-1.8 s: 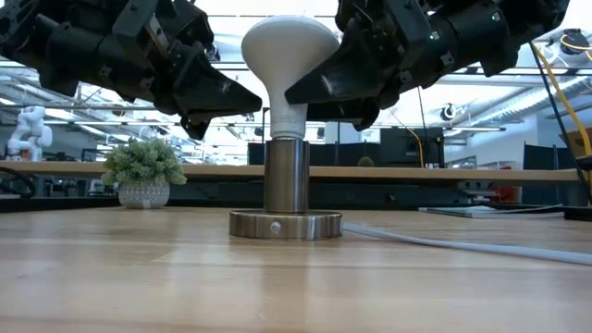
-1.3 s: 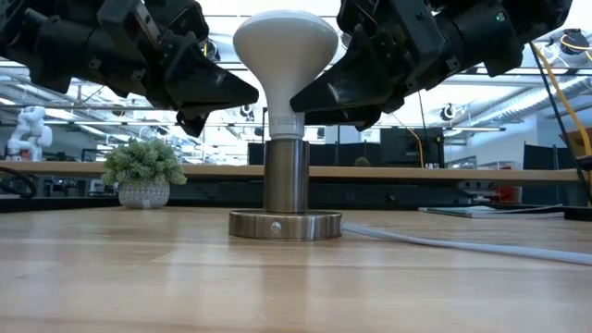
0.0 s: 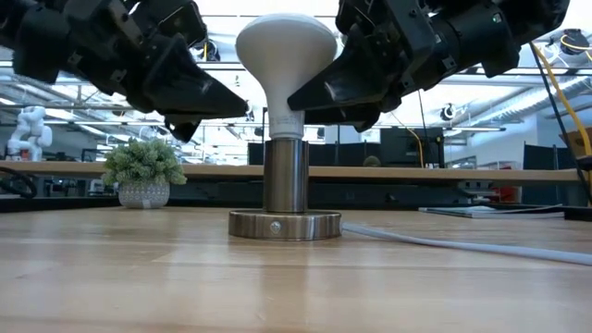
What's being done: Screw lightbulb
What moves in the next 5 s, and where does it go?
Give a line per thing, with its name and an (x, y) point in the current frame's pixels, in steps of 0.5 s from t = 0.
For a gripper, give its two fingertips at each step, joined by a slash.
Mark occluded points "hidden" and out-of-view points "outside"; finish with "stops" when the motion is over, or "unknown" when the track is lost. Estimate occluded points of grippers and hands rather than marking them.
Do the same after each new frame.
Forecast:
white lightbulb: (286, 73) (288, 74) (288, 74) (286, 72) (286, 72) (286, 72) (289, 69) (292, 69) (292, 70) (296, 70) (300, 68)
robot's left gripper: (243, 109)/(243, 109) (270, 121)/(270, 121) (272, 122)/(272, 122) (272, 119)/(272, 119) (272, 120)/(272, 120) (272, 120)/(272, 120) (272, 122)/(272, 122) (268, 144)/(268, 144) (259, 138)/(259, 138) (278, 118)/(278, 118) (275, 146)/(275, 146)
robot's right gripper: (291, 104)/(292, 117) (289, 102)/(291, 117) (294, 96)/(293, 108) (297, 105)/(296, 117) (322, 116)/(319, 125) (302, 128)/(302, 128) (308, 130)/(308, 130) (323, 125)/(323, 125) (322, 141)/(322, 141) (311, 122)/(311, 122) (332, 114)/(332, 114)

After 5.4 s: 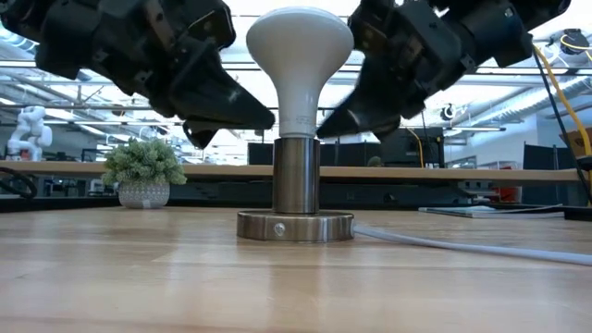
white lightbulb: (300, 68) (297, 66) (297, 66) (296, 70) (294, 74) (293, 79) (310, 87) (326, 96) stops
metal lamp base with socket: (296, 197) (295, 197) (295, 197) (294, 197) (293, 196) (291, 196) (309, 197) (326, 197) stops
robot's left gripper: (272, 124)/(272, 124) (277, 147)/(277, 147) (241, 158)/(241, 158) (223, 104)/(223, 104) (216, 106)/(216, 106) (213, 110)/(213, 110) (210, 121)/(210, 121) (214, 119)/(214, 119) (226, 108)/(226, 108) (242, 100)/(242, 100) (277, 146)/(277, 146)
robot's right gripper: (320, 135)/(320, 135) (340, 112)/(340, 112) (429, 205)/(429, 205) (485, 149)/(485, 149) (366, 148)/(366, 148) (336, 219)/(336, 219) (372, 127)/(372, 127) (497, 93)/(497, 93) (475, 122)/(475, 122) (409, 98)/(409, 98) (338, 127)/(338, 127)

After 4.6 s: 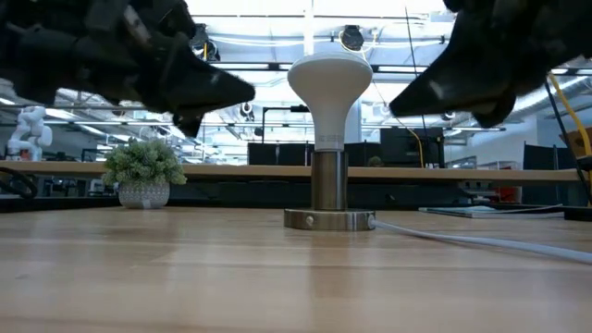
robot's left gripper: (253, 95)/(253, 95) (279, 151)/(279, 151) (279, 158)/(279, 158) (301, 131)/(301, 131) (302, 143)/(302, 143) (313, 153)/(313, 153) (322, 142)/(322, 142) (319, 146)/(319, 146) (288, 186)/(288, 186) (324, 138)/(324, 138) (316, 134)/(316, 134)
robot's right gripper: (397, 108)/(397, 108) (322, 126)/(322, 126) (366, 102)/(366, 102) (359, 99)/(359, 99) (342, 120)/(342, 120) (337, 124)/(337, 124) (334, 127)/(334, 127) (342, 140)/(342, 140) (371, 166)/(371, 166) (347, 141)/(347, 141) (361, 153)/(361, 153)

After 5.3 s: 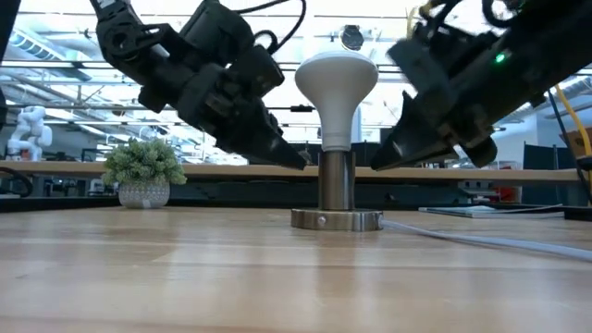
white lightbulb: (337, 98) (337, 98) (336, 98) (335, 98) (337, 96) (369, 153) (346, 176) (287, 177) (241, 179) (207, 184) (200, 185)
robot's left gripper: (303, 163)/(303, 163) (328, 128)/(328, 128) (316, 133)/(316, 133) (309, 166)/(309, 166) (322, 134)/(322, 134) (300, 147)/(300, 147) (304, 167)/(304, 167) (293, 169)/(293, 169) (302, 164)/(302, 164) (312, 142)/(312, 142) (198, 104)/(198, 104)
robot's right gripper: (374, 165)/(374, 165) (342, 135)/(342, 135) (365, 139)/(365, 139) (359, 127)/(359, 127) (346, 126)/(346, 126) (381, 158)/(381, 158) (415, 169)/(415, 169) (448, 188)/(448, 188) stops

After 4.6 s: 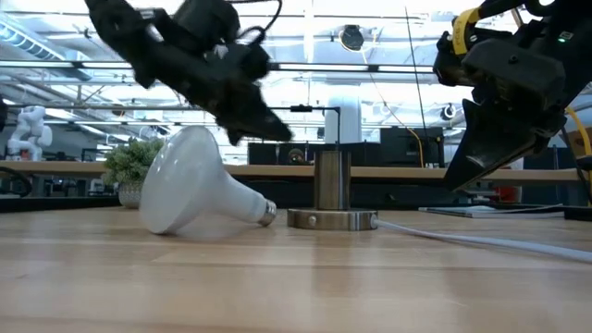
white lightbulb: (200, 185) (200, 185) (209, 183) (248, 181) (267, 181) (264, 181) (248, 181) (228, 181) (237, 181) (250, 181) (255, 181)
robot's left gripper: (298, 139)/(298, 139) (173, 108)/(173, 108) (128, 168)/(128, 168) stops
robot's right gripper: (446, 188)/(446, 188) (442, 185)/(442, 185) (430, 178)/(430, 178) (415, 156)/(415, 156) (427, 124)/(427, 124) (455, 65)/(455, 65) (468, 95)/(468, 95) stops

